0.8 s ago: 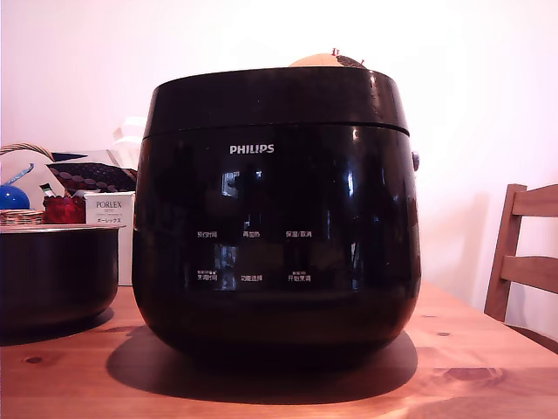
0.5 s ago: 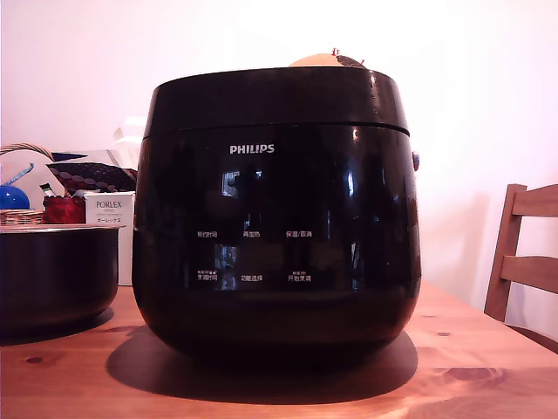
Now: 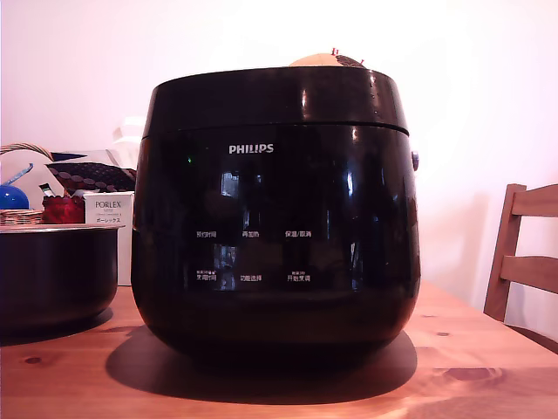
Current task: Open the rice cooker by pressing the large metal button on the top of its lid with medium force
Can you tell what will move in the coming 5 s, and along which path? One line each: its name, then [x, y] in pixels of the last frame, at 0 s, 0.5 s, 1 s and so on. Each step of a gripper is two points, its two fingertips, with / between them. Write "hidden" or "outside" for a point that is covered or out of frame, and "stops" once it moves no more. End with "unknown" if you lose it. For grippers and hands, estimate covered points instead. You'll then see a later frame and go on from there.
black robot gripper: outside outside outside outside outside [266, 65]/[269, 60] [269, 71]/[273, 67] [269, 72]/[275, 68] [285, 70]/[290, 66] [300, 68]/[305, 64] [311, 62]/[315, 57]

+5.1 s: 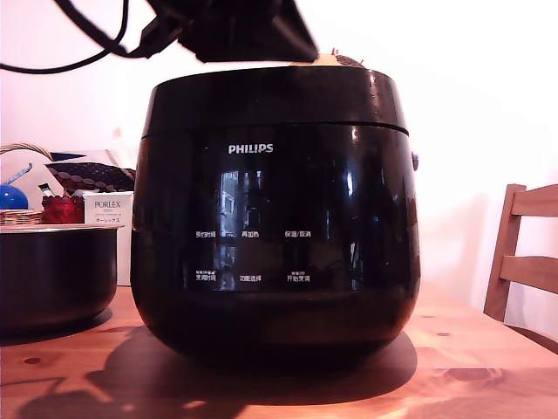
black rice cooker lid: [276, 101] [276, 101] [276, 101] [276, 101] [276, 101] [276, 101] [276, 101] [276, 101] [276, 91] [276, 74] [278, 59]
black robot gripper: [313, 61]/[317, 56] [280, 65]/[283, 60] [271, 69]/[276, 65] [264, 70]/[269, 67] [265, 72]/[270, 68] [271, 73]/[276, 70] [268, 74]/[273, 71] [273, 72]/[279, 69] [289, 45]/[295, 41] outside outside

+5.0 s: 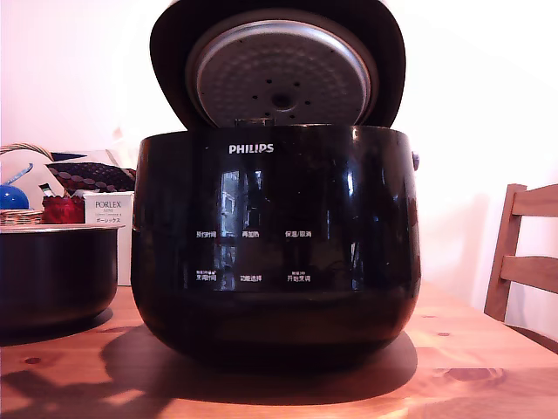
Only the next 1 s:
black rice cooker lid: [278, 59] [289, 55] [293, 58]

